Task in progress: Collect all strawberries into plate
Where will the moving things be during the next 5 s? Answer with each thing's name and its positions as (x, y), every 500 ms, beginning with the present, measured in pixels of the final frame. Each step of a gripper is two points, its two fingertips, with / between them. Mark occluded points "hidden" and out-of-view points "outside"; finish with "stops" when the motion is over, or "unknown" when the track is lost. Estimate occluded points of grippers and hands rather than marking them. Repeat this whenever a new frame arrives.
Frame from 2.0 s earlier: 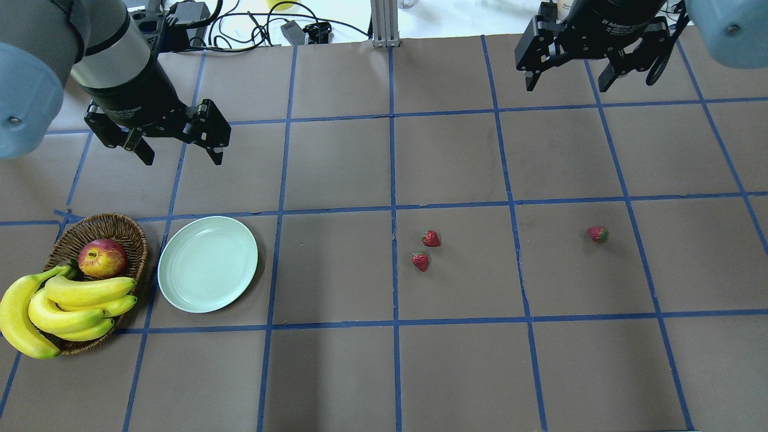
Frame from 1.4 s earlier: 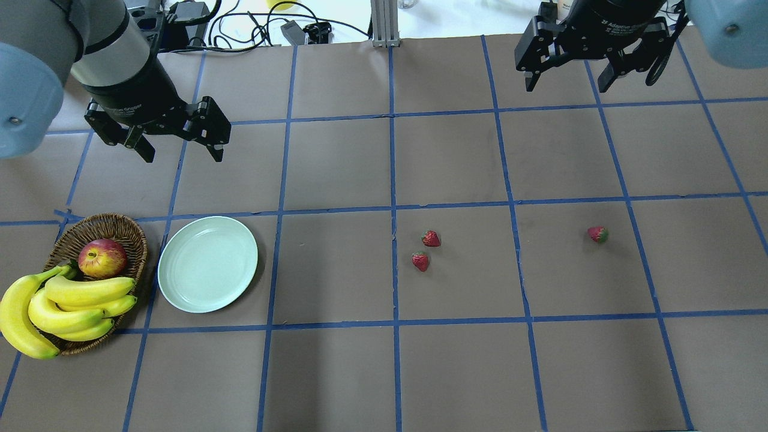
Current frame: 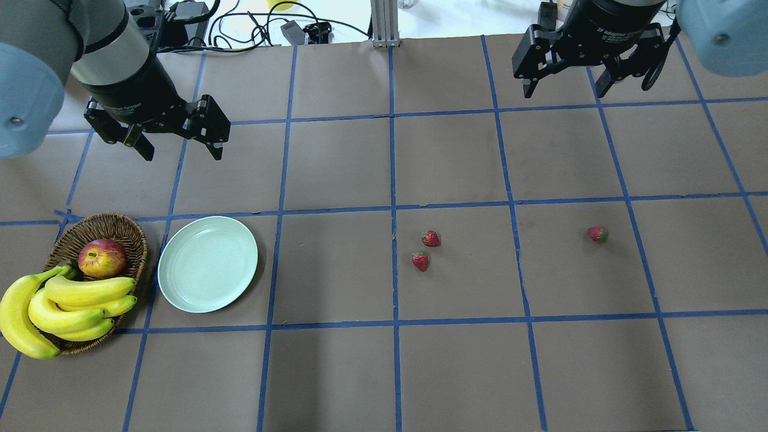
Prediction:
red strawberry: (420, 260) (420, 260) (420, 260) (420, 260) (420, 260) (420, 260) (418, 255) (391, 240) (356, 245) (350, 253) (350, 256)
robot's left gripper: (155, 156)/(217, 155) (155, 156)/(217, 155) (156, 156)/(218, 155) (157, 157)/(219, 156) (158, 156)/(221, 155) (158, 154)/(220, 152) (159, 153)/(222, 150) (162, 155)/(224, 153) (169, 166)/(229, 163) stops
robot's right gripper: (528, 93)/(595, 93) (486, 144)/(545, 146) (401, 205)/(449, 212) (398, 241)/(442, 249) (401, 253)/(443, 260) (408, 265)/(441, 271) (413, 258)/(426, 260) (377, 239)/(391, 243) (340, 248)/(353, 252) (334, 242)/(362, 250) (373, 211)/(418, 216)

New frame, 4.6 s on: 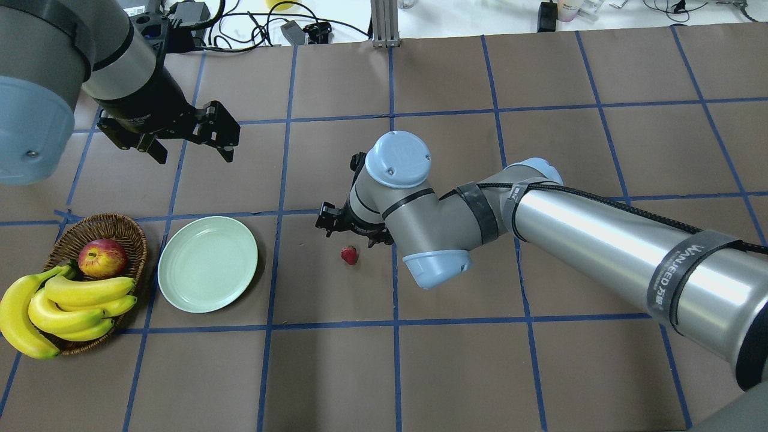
red strawberry: hidden hidden (431, 239) (431, 239) (433, 239) (439, 239) hidden hidden (446, 224) stops
robot's left gripper: (168, 159)/(229, 157) (172, 165)/(231, 162) (158, 165)/(216, 160) (161, 174)/(218, 167) (158, 171)/(216, 164) (172, 173)/(231, 169) (188, 188)/(247, 187) (181, 174)/(241, 173) (172, 165)/(234, 164) (169, 185)/(231, 184) (159, 189)/(222, 190)
robot's right gripper: (332, 233)/(369, 242) (397, 209)/(441, 210) (432, 230)/(476, 229) (418, 225)/(462, 225) (422, 246)/(459, 247) (430, 245)/(444, 246) (434, 236)/(435, 236) (431, 235)/(442, 235) (428, 229)/(459, 230) (433, 221)/(461, 222) (439, 228)/(455, 229)

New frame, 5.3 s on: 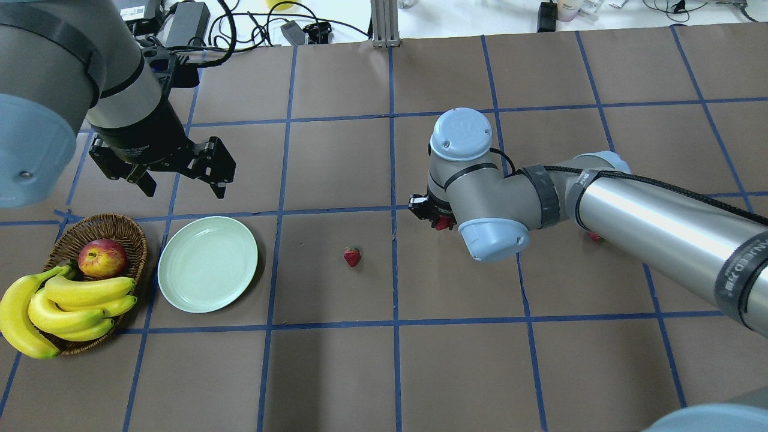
red strawberry: (442, 222) (384, 235) (361, 241) (366, 237) (380, 229) stops
red strawberry: (598, 234) hidden hidden hidden (598, 234) (598, 234) (598, 234) (598, 234) (596, 234) (594, 228) (522, 209)
robot's left gripper: (157, 191)/(220, 192) (153, 192)/(217, 194) (155, 193)/(219, 196) (156, 193)/(220, 195) (165, 198)/(227, 199) (168, 200)/(231, 201) (172, 197)/(234, 197) (168, 180)/(230, 180) (167, 175)/(229, 174) (177, 178)/(237, 176) (176, 180)/(237, 178)
robot's right gripper: (434, 224)/(449, 226) (370, 235)/(384, 238) (352, 239)/(366, 243) (341, 230)/(376, 238) (392, 199)/(437, 203) (521, 195)/(567, 191) (575, 226)/(621, 223) (581, 235)/(624, 231) (580, 235)/(609, 231) (589, 231)/(603, 229) (526, 203)/(541, 200)

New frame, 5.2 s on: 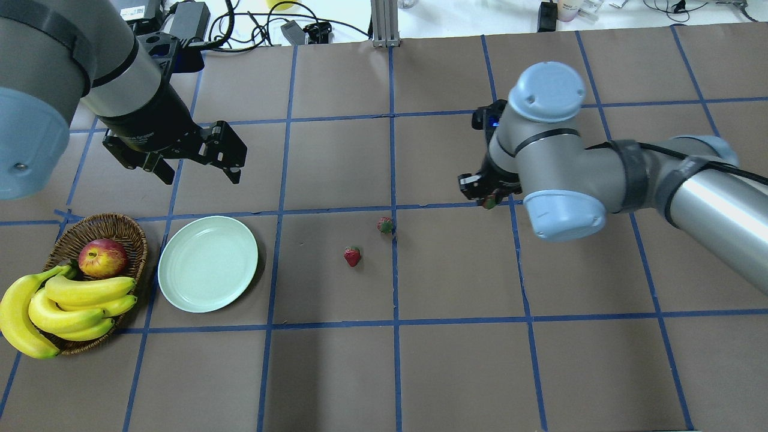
red strawberry: (487, 200) (393, 221) (346, 228) (337, 241) stops
robot's left gripper: (175, 180)/(236, 178) (169, 184)/(231, 184) (161, 188)/(224, 188) (163, 188)/(225, 189) (165, 188)/(227, 189) (173, 195)/(235, 193) (190, 200)/(248, 193) (202, 194)/(255, 186) (258, 209)/(304, 200) (287, 234)/(330, 218) (308, 242)/(346, 219)
robot's right gripper: (480, 201)/(496, 200) (381, 218)/(397, 220) (339, 225)/(354, 230) (329, 240)/(344, 245) (327, 231)/(349, 237) (367, 186)/(408, 195) (473, 132)/(521, 140) (511, 107)/(571, 114) (507, 99)/(574, 86) (528, 100)/(593, 85) (544, 99)/(610, 86)

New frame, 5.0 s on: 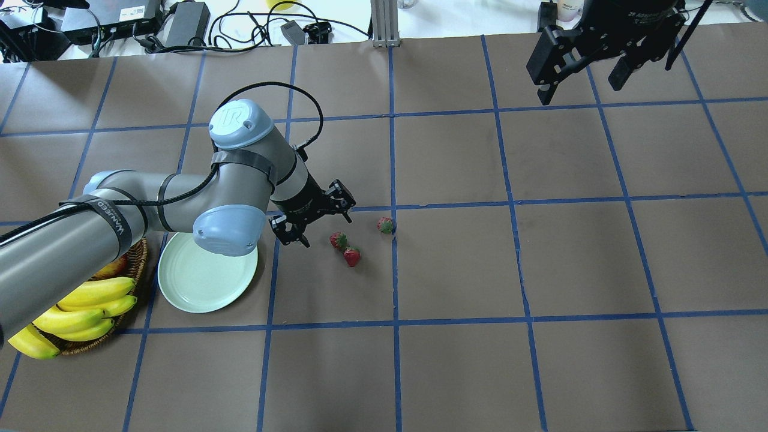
red strawberry: (338, 240) (338, 240) (338, 240) (326, 230) (277, 197) (213, 217) (186, 250) (191, 274) (197, 296) stops
robot's left gripper: (309, 243)/(347, 220) (318, 252)/(353, 229) (325, 254)/(351, 237) (330, 238)/(343, 230) (270, 202)/(285, 197) (201, 225)/(218, 221) (180, 260)/(197, 257) (181, 265)/(202, 261) (188, 239)/(234, 228) (283, 220)/(324, 204) (327, 243)/(368, 229)
robot's right gripper: (544, 99)/(610, 87) (539, 103)/(603, 91) (535, 99)/(599, 88) (513, 87)/(576, 72) (505, 94)/(567, 78) (503, 96)/(569, 87) (499, 91)/(563, 86) (500, 104)/(563, 99) (498, 107)/(560, 101) (501, 105)/(564, 100) (508, 134)/(573, 129)

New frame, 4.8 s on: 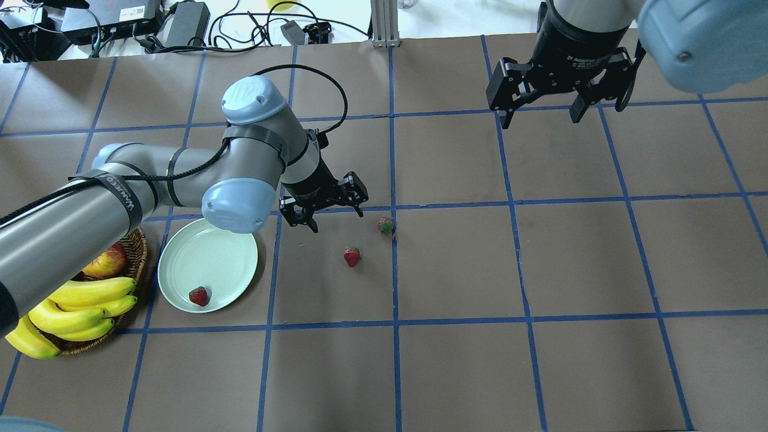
red strawberry: (352, 257) (352, 257) (316, 241) (277, 223) (238, 215) (203, 245) (206, 239) (199, 239) (193, 239) stops
robot's left gripper: (317, 228)/(358, 213) (329, 257)/(369, 244) (341, 260)/(361, 253) (313, 222)/(327, 217) (228, 218)/(245, 216) (197, 250)/(213, 247) (185, 245)/(225, 237) (248, 212)/(291, 201) (318, 209)/(357, 189) (355, 222)/(390, 199) (370, 235)/(394, 219)
robot's right gripper: (505, 123)/(570, 118) (508, 142)/(574, 137) (506, 116)/(572, 110) (510, 139)/(575, 134) (516, 155)/(584, 150) (510, 112)/(576, 107) (509, 107)/(576, 101) (509, 108)/(575, 102) (509, 105)/(575, 101) (514, 102)/(580, 98) (516, 101)/(583, 100)

